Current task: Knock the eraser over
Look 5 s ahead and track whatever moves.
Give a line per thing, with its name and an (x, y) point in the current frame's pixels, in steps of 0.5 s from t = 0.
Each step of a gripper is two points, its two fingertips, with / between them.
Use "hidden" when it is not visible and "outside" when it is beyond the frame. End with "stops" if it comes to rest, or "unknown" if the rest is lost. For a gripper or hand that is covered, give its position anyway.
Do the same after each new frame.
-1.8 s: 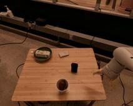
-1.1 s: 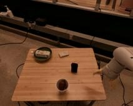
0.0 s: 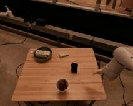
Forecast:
robot's right gripper: (110, 90)/(95, 76) (110, 90)/(95, 76) (110, 90)/(95, 76) (110, 90)/(95, 76) (110, 90)/(95, 76) (109, 90)/(94, 76) (106, 87)/(93, 74) (99, 83)/(93, 77) (92, 77)/(91, 76) (90, 77)/(89, 76) (90, 77)/(89, 76)

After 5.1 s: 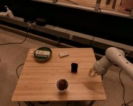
robot's right gripper: (90, 77)/(90, 76) (90, 77)/(89, 76) (89, 76)/(88, 75) (85, 75)/(84, 74) (83, 76)/(83, 75) (83, 76)/(82, 75) (83, 76)/(82, 76) (83, 77)/(82, 76) (82, 77)/(82, 76) (82, 77)/(81, 76) (81, 75)/(80, 75)

